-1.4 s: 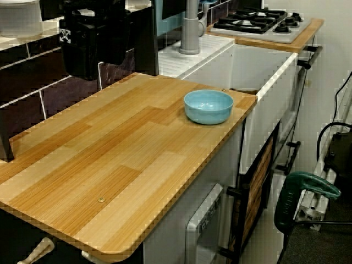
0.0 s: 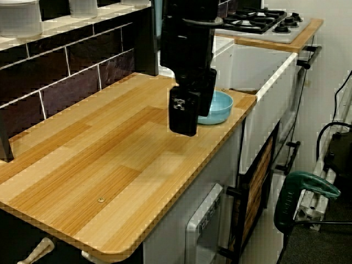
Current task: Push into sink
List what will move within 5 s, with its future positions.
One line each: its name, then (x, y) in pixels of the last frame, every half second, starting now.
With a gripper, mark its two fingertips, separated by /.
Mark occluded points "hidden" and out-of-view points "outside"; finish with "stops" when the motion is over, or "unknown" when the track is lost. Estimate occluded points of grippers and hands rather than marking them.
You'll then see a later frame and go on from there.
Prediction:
light blue bowl: (208, 107) (208, 107) (209, 105) (209, 100) (210, 97) (212, 95) (213, 94) hidden hidden hidden hidden
black robot gripper: (184, 134)/(201, 114) (188, 137)/(203, 121) (188, 134)/(202, 121) (181, 123)/(195, 111) (182, 124)/(196, 112) (184, 129)/(197, 117) (187, 127)/(200, 114) (190, 113)/(203, 102) (194, 99)/(207, 90) (198, 99)/(210, 90) (200, 98)/(212, 90)

